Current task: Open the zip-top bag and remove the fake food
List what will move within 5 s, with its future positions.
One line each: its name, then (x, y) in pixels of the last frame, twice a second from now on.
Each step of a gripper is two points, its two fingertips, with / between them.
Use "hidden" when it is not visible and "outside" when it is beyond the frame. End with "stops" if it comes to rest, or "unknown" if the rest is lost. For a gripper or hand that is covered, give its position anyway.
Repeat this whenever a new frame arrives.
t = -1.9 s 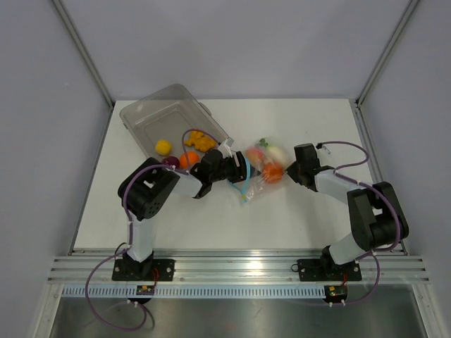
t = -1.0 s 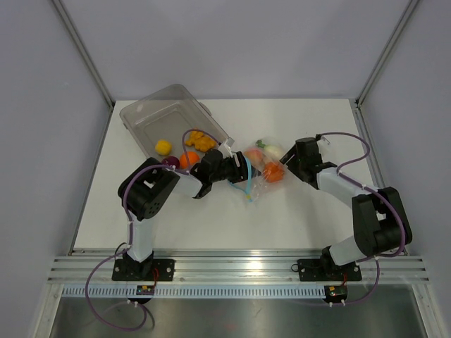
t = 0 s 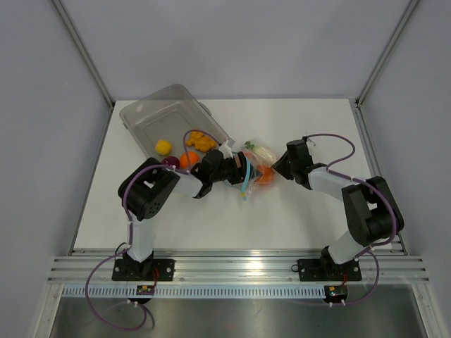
clear zip-top bag with blue zipper: (255, 169) (253, 168) (252, 168) (253, 168) (261, 170) stops
small orange toy pumpkin: (264, 175) (260, 176) (259, 177) (258, 177) (256, 179) (248, 175) (235, 165) (217, 149) (198, 139) (181, 136) (175, 131)
pink-orange toy peach: (246, 158) (244, 160) (243, 161) (244, 159) (253, 157) (261, 156) stops
white toy radish with green leaves: (262, 153) (257, 154) (256, 154) (259, 153) (270, 151) (278, 151) (282, 152) stops
small beige toy garlic: (259, 163) (256, 165) (255, 165) (256, 164) (266, 164) (273, 164) stops
robot's left gripper: (251, 177)/(262, 174) (251, 178)/(262, 174) (252, 178)/(260, 175) (253, 178)/(261, 176) (250, 180)/(259, 178) (245, 174)/(255, 172) (230, 167)/(241, 165) (208, 150)/(217, 146) (190, 142)/(198, 136) (175, 142)/(184, 134) (167, 155)/(183, 142)
robot's right gripper: (273, 166)/(277, 169) (269, 168)/(272, 170) (267, 168)/(268, 168) (272, 169)/(272, 169) (284, 170)/(284, 170) (294, 171)/(294, 171) stops

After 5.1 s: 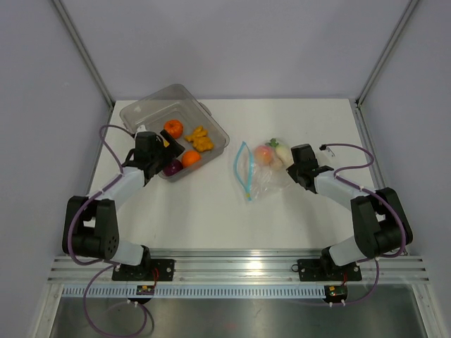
clear zip-top bag with blue zipper: (264, 170) (263, 169) (263, 168) (262, 168) (259, 168) (255, 171) (253, 174) (253, 176) (255, 176) stops
pink-orange toy peach: (263, 155) (263, 155) (262, 154) (260, 155) (257, 156) (251, 160) stops
white toy radish with green leaves: (282, 152) (282, 152) (281, 152) (280, 153) (277, 154) (271, 157) (268, 157) (267, 157) (267, 158) stops
small beige toy garlic: (276, 164) (276, 164) (274, 164) (273, 164) (269, 166) (264, 168) (261, 169) stops
robot's left gripper: (167, 162)/(183, 148) (201, 161)/(218, 155) (214, 165)/(225, 162) (224, 169)/(233, 166) (231, 171)/(240, 169) (235, 173)/(244, 171) stops
robot's right gripper: (293, 171)/(293, 171) (292, 171)/(292, 171) (290, 171)/(290, 171) (290, 172)/(290, 172) (285, 171)/(285, 171) (278, 172)/(278, 172) (276, 168)/(281, 173) (277, 160)/(291, 171) (269, 153)/(286, 158) (266, 151)/(283, 154) (271, 148)/(279, 151)

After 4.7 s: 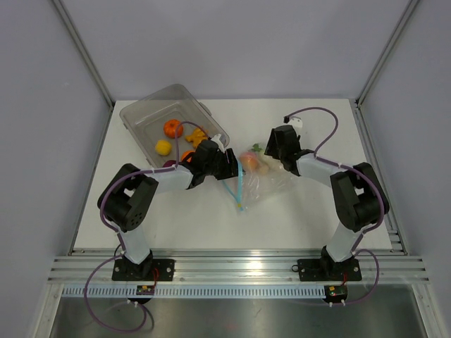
white toy radish with green leaves: (268, 159) (269, 163) (268, 167) (267, 171) (267, 173) (268, 176) (268, 178) (268, 178) (272, 175) stops
small beige toy garlic: (262, 169) (259, 173) (255, 176) (253, 178) (252, 178) (252, 178) (252, 178) (252, 178) hidden hidden (219, 158)
robot's left gripper: (236, 174)/(245, 172) (236, 174)/(245, 172) (237, 176)/(248, 174) (242, 178)/(253, 176) (244, 180)/(259, 178) (247, 179)/(261, 179) (243, 180)/(258, 181) (246, 180)/(256, 181) (245, 180)/(255, 180) (236, 170)/(246, 171) (213, 161)/(222, 159)
robot's right gripper: (269, 148)/(282, 151) (272, 153)/(273, 153) (270, 157)/(270, 157) (268, 160)/(268, 160) (267, 160)/(267, 160) (267, 162)/(267, 162) (267, 162)/(267, 162) (267, 162)/(267, 162) (276, 161)/(276, 161) (280, 161)/(280, 161) (280, 161)/(280, 161)

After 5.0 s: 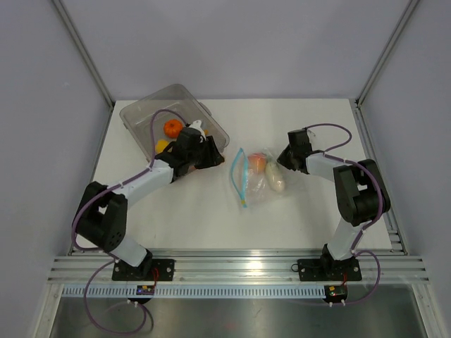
small beige toy garlic: (220, 158) (197, 151) (185, 150) (183, 158) (181, 164) hidden hidden hidden hidden hidden (180, 165)
robot's left gripper: (214, 162)/(223, 160) (191, 155)/(200, 151) (176, 153)/(184, 147) (175, 158)/(187, 147) (170, 159)/(184, 147) (184, 160)/(198, 152) (210, 160)/(224, 158) (229, 168)/(239, 168) (225, 166)/(233, 165) (225, 167)/(227, 166) (237, 177)/(238, 177)

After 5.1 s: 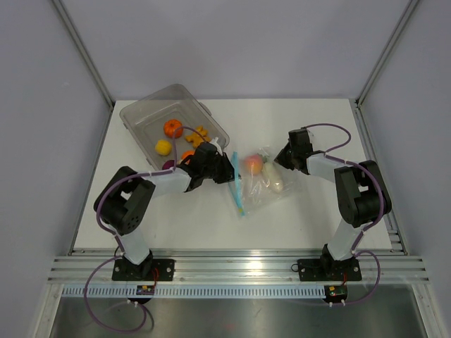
clear zip-top bag with blue zipper: (260, 181) (259, 181) (257, 180) (256, 180) (256, 180) (256, 180) (256, 181) (252, 178) stops
white toy radish with green leaves: (272, 176) (272, 176) (270, 178) (268, 179) (268, 178) (268, 178) (268, 177) (262, 176) (260, 176) (257, 182) (260, 181)
robot's left gripper: (240, 177)/(241, 177) (242, 183)/(252, 180) (243, 177)/(254, 174) (237, 176)/(250, 174) (235, 175)/(249, 173) (236, 174)/(249, 172) (236, 171)/(249, 168) (233, 173)/(247, 170) (225, 172)/(242, 168) (228, 169)/(244, 166) (228, 169)/(245, 166)
robot's right gripper: (276, 160)/(276, 160) (274, 160)/(274, 160) (273, 162)/(273, 162) (273, 162)/(273, 162) (269, 155)/(282, 165) (265, 149)/(281, 160) (259, 156)/(271, 164) (264, 160)/(264, 160) (265, 159)/(265, 159) (258, 169)/(258, 169) (259, 165)/(262, 167)

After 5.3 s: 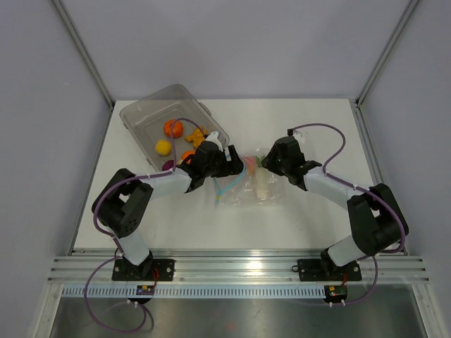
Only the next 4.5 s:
clear zip-top bag with blue zipper: (249, 178) (252, 179) (253, 180) (255, 182) (256, 184) (256, 184) (256, 184) (256, 184) (256, 185) (252, 185)
robot's left gripper: (228, 169)/(245, 166) (229, 168)/(246, 166) (229, 170)/(245, 168) (232, 170)/(247, 168) (227, 174)/(243, 173) (221, 161)/(239, 162) (223, 159)/(241, 161) (232, 169)/(244, 168) (233, 167)/(233, 167) (225, 160)/(232, 159)
robot's right gripper: (263, 162)/(269, 165) (265, 156)/(274, 160) (262, 148)/(272, 152) (254, 154)/(262, 157) (252, 153)/(261, 156) (256, 152)/(264, 155) (257, 152)/(265, 156) (258, 153)/(264, 156) (261, 154)/(267, 156) (266, 158)/(271, 160)

